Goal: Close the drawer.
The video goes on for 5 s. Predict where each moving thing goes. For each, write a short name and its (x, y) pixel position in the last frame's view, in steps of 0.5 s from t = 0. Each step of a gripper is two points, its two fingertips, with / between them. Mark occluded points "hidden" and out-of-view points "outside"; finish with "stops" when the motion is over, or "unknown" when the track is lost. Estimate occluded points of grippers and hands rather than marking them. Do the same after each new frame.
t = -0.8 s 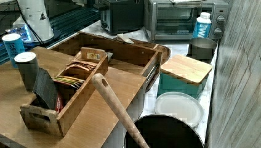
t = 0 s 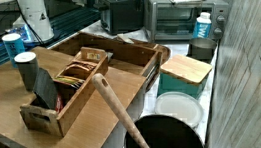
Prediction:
wooden drawer: (106, 60) (106, 60) (106, 60) (106, 60) (106, 60) (106, 60) (106, 60) (105, 61) (101, 65) (94, 73) (86, 81)
robot gripper: outside outside (141, 24)/(142, 24) (141, 26)/(143, 25) (139, 31)/(141, 30) (134, 41)/(135, 40) (128, 47)/(130, 46) (123, 48)/(125, 47) (118, 52)/(121, 50) (114, 59)/(116, 57) (109, 66)/(111, 65)

